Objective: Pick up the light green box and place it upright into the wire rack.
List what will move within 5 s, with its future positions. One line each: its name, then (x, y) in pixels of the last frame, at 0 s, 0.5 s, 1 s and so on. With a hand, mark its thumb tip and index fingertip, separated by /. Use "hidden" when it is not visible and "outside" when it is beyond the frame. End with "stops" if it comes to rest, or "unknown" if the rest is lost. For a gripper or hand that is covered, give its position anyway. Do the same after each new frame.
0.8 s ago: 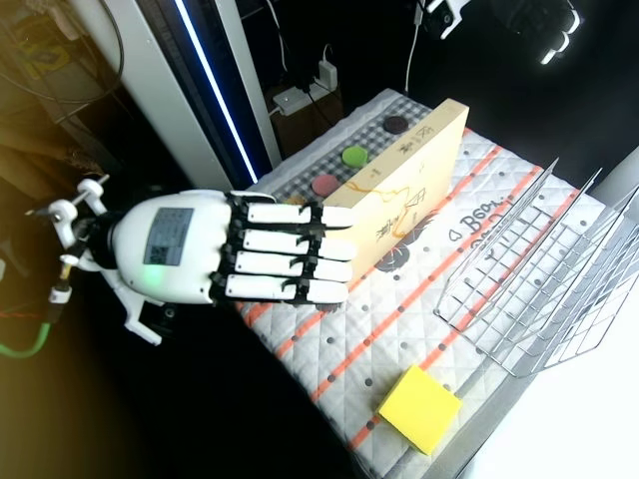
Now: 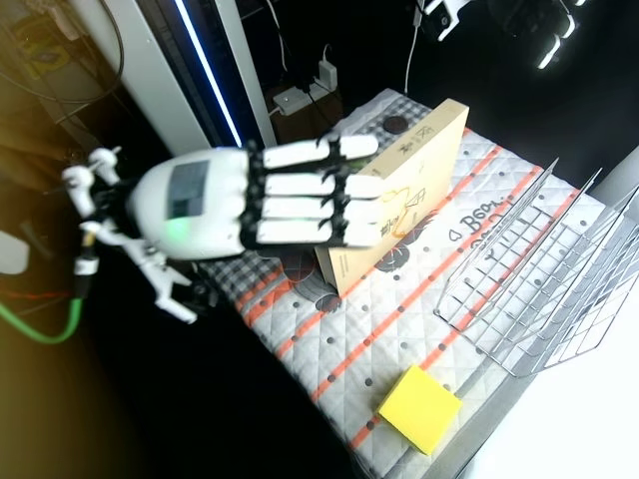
pale flat box with printed characters: (388, 194) (388, 194) (388, 194) (388, 194) (380, 194) (394, 166) (424, 136) (464, 131) (500, 131) (513, 149) (523, 170)
left robot hand: (275, 220)/(379, 236) (327, 208)/(429, 220) (349, 190)/(444, 208) (336, 222)/(424, 250) (332, 225)/(359, 265) (344, 202)/(377, 245) (367, 186)/(412, 237) (405, 186)/(447, 239) (442, 192)/(474, 245) (448, 211)/(476, 262) (451, 229)/(479, 278)
right robot hand: (511, 32)/(540, 67) (504, 38)/(523, 75) stops

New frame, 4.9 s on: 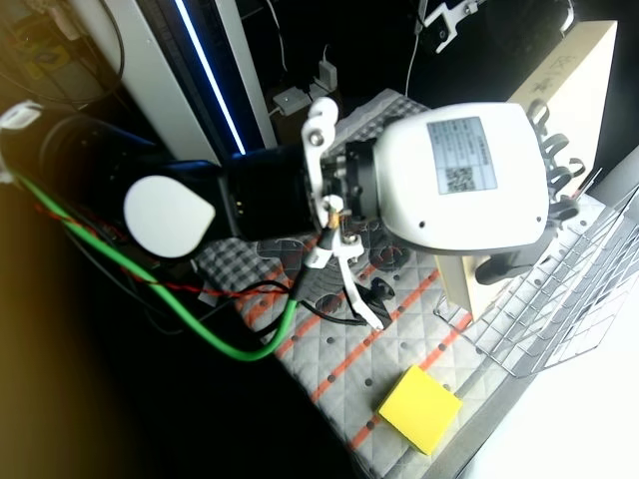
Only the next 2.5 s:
pale flat box with printed characters: (523, 168) (521, 177) (518, 187) (520, 204) (521, 230) (523, 233)
left robot hand: (451, 228)/(479, 276) (450, 235)/(476, 282) (449, 242)/(473, 287) (460, 245)/(557, 275) (456, 230)/(599, 245) (439, 205)/(581, 212)
right robot hand: (507, 41)/(526, 77) (506, 39)/(524, 75) (504, 38)/(521, 74) (505, 38)/(523, 74) (505, 35)/(525, 70) (505, 30)/(527, 64)

